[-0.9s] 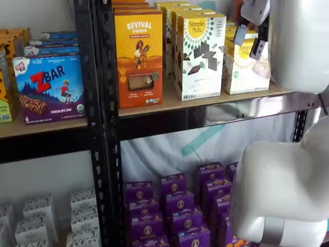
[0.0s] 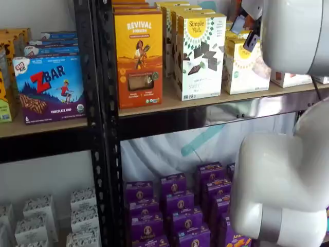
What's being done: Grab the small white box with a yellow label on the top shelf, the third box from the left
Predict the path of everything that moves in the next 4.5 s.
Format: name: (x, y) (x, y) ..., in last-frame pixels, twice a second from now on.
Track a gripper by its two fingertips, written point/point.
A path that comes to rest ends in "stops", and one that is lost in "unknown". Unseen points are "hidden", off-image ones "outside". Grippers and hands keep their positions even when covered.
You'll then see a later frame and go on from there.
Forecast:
small white box with yellow label: (248, 66) (248, 66) (248, 66) (248, 66) (248, 66) (248, 66) (248, 66) (249, 66) (253, 66) (261, 69)
robot gripper: (234, 33)/(247, 50) (234, 34)/(247, 50) (235, 39)/(247, 57) (236, 44)/(248, 63) (237, 45)/(248, 63) (238, 47)/(247, 60) (239, 48)/(245, 58) (241, 48)/(246, 56) (244, 47)/(250, 55) (253, 49)/(259, 58)

